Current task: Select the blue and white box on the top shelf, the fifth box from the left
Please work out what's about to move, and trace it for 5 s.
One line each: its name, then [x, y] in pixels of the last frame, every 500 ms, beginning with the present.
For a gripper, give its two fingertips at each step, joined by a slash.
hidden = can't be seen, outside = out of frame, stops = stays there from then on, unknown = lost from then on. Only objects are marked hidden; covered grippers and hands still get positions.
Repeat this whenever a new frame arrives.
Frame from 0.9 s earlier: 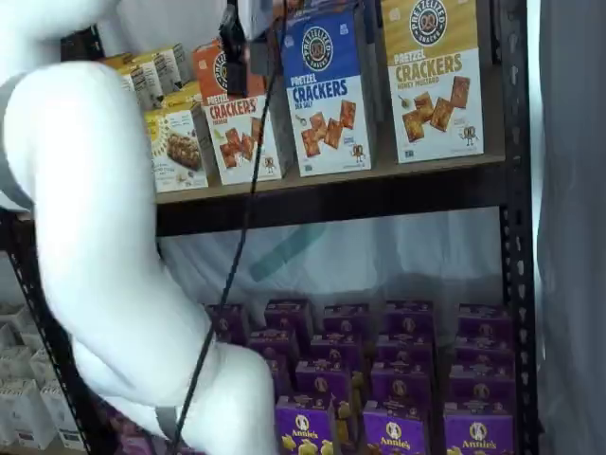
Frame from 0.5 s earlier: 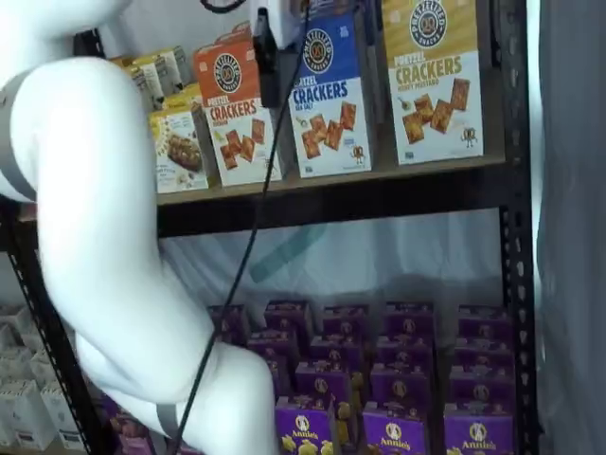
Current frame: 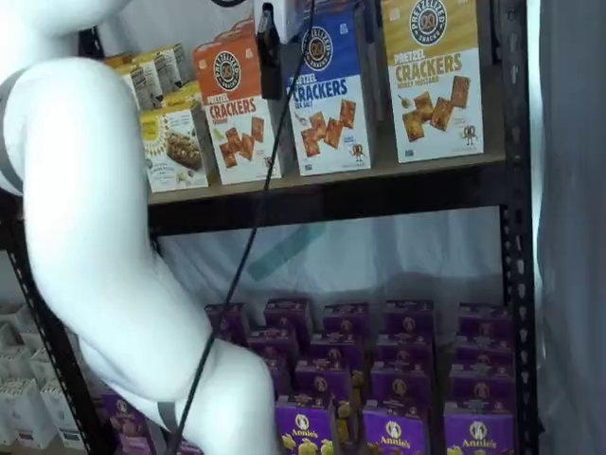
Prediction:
robot gripper: [272, 98]/[283, 90] [260, 73]/[278, 69] [267, 60]/[282, 58] [274, 47]/[286, 47] [283, 41]/[294, 40] [295, 45]/[304, 43] [302, 53]/[309, 49] [305, 60]/[313, 53] [308, 62]/[315, 56] stops

